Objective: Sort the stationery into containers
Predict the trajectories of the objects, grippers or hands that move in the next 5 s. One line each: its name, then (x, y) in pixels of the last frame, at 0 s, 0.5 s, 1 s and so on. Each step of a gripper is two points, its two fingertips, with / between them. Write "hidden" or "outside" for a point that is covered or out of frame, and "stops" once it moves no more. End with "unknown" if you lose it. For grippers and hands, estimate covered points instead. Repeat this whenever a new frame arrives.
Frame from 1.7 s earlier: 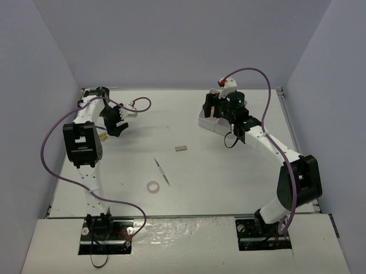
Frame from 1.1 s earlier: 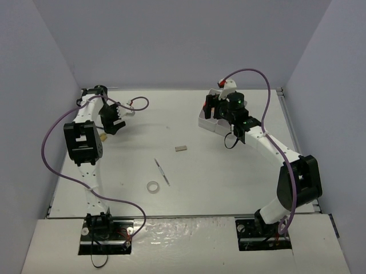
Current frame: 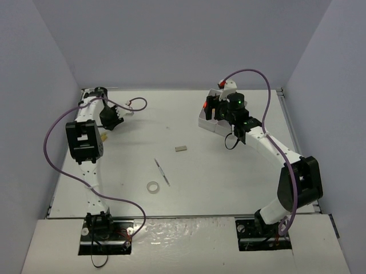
dark blue pen: (106, 127) (108, 121) (114, 100) (130, 82) (136, 91) (138, 96) (147, 98) (178, 99) (220, 93) hidden hidden
robot's left gripper: (111, 125)/(112, 130) (115, 119)/(116, 121) (118, 97)/(120, 98) (126, 67)/(128, 66) (134, 74)/(135, 74) (136, 79)/(137, 79) (143, 81)/(145, 81) (133, 83)/(149, 84) (113, 99)/(132, 104) (87, 110)/(108, 111) (86, 112)/(106, 114)
robot's right gripper: (205, 109)/(220, 106) (207, 107)/(222, 104) (204, 108)/(219, 105) (154, 94)/(165, 88) (136, 96)/(146, 90) (136, 94)/(146, 90) (137, 94)/(139, 93) (164, 97)/(166, 96) (221, 83)/(223, 82) (225, 95)/(227, 94) (225, 102)/(229, 101)

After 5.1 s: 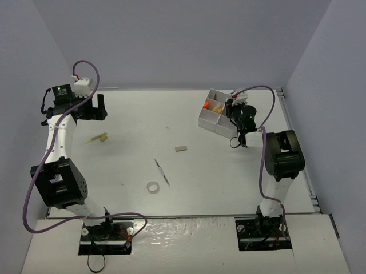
silver and light blue pen: (162, 172) (162, 172) (162, 172) (162, 172) (162, 172) (165, 170) (188, 102) (234, 92) (233, 97) (229, 101) hidden
robot's left gripper: (86, 112)/(106, 113) (79, 112)/(100, 113) (73, 124)/(94, 122) (78, 135)/(98, 134) (77, 134)/(98, 133) (77, 134)/(98, 133) (79, 136)/(99, 135) (78, 134)/(99, 133) (79, 135)/(99, 133) (78, 138)/(98, 137) (72, 137)/(91, 138)
robot's right gripper: (225, 102)/(229, 101) (223, 100)/(235, 97) (159, 132)/(174, 122) (159, 164)/(170, 155) (155, 170)/(164, 161) (161, 168)/(163, 166) (176, 106)/(178, 105) (233, 87)/(235, 87) (232, 92)/(234, 92) (228, 102)/(230, 102) (223, 104)/(237, 102)

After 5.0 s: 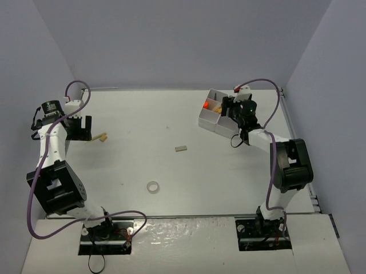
yellow highlighter pen: (95, 138) (95, 138) (95, 138) (95, 138) (94, 136) (92, 98) (110, 90) (122, 93) (138, 96) (186, 91) hidden
robot's left gripper: (72, 137)/(91, 138) (73, 146)/(86, 151) (79, 135)/(91, 142) (88, 139)/(96, 143) (90, 139)/(92, 140) (88, 105)/(90, 105) (112, 95)/(114, 96) (124, 98)/(125, 99) (127, 102)/(128, 103) (116, 104)/(132, 112) (105, 112)/(123, 119)
robot's right gripper: (223, 104)/(237, 102) (214, 98)/(230, 93) (212, 100)/(228, 94) (213, 102)/(229, 96) (213, 101)/(229, 95) (205, 98)/(221, 93) (140, 87)/(153, 77) (119, 94)/(130, 85) (118, 91)/(120, 90) (189, 84)/(191, 84) (235, 91)/(238, 91)

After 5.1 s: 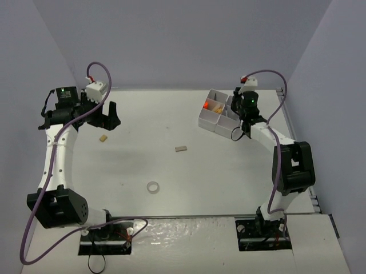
robot's left gripper: (101, 115)/(120, 122) (92, 119)/(112, 125) (91, 120)/(111, 125) (90, 121)/(110, 125) (89, 121)/(109, 126) (88, 126)/(108, 130) (87, 126)/(106, 130) (84, 127)/(104, 131) (79, 133)/(98, 135) (81, 137)/(100, 137) (82, 137)/(101, 138)
robot's right gripper: (234, 97)/(237, 97) (231, 105)/(233, 105) (230, 96)/(233, 95) (229, 102)/(232, 102) (221, 95)/(239, 91) (176, 138)/(184, 123) (180, 154)/(185, 140) (181, 150)/(182, 148) (202, 114)/(205, 112) (220, 116)/(223, 114) (226, 119)/(229, 117)

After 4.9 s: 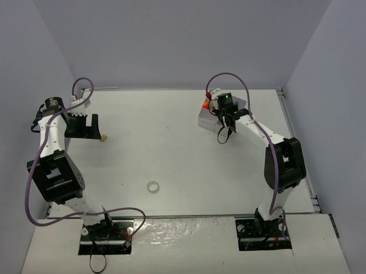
small yellow eraser: (104, 138) (104, 138) (104, 138) hidden hidden hidden hidden (135, 110) (134, 109) hidden (184, 110)
robot's left gripper: (82, 137)/(101, 138) (82, 137)/(101, 138) (84, 139)/(100, 140) (96, 141)/(107, 143) (99, 139)/(105, 140) (107, 135)/(110, 135) (128, 105)/(131, 108) (132, 112)/(135, 115) (131, 111)/(134, 114) (130, 110)/(133, 113) (123, 106)/(139, 121)
robot's right gripper: (226, 119)/(229, 117) (223, 121)/(230, 117) (219, 121)/(228, 116) (206, 119)/(215, 112) (207, 119)/(216, 112) (195, 119)/(206, 112) (141, 95)/(152, 92) (132, 102)/(140, 100) (131, 108)/(137, 107) (132, 109)/(134, 109) (174, 110)/(177, 110)

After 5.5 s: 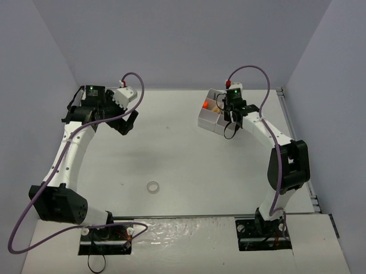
robot's left gripper: (115, 113)/(132, 127) (114, 114)/(131, 128) (112, 114)/(130, 128) (93, 116)/(114, 126) (91, 117)/(112, 127) (89, 117)/(110, 126) (86, 117)/(108, 125) (84, 119)/(106, 127) stops
robot's right gripper: (228, 116)/(231, 115) (226, 120)/(230, 120) (211, 119)/(224, 115) (154, 175)/(159, 163) (154, 187)/(158, 177) (157, 179)/(158, 177) (214, 105)/(216, 104) (215, 106)/(216, 105) (210, 112)/(211, 111) (212, 111)/(213, 111) (211, 116)/(214, 113)

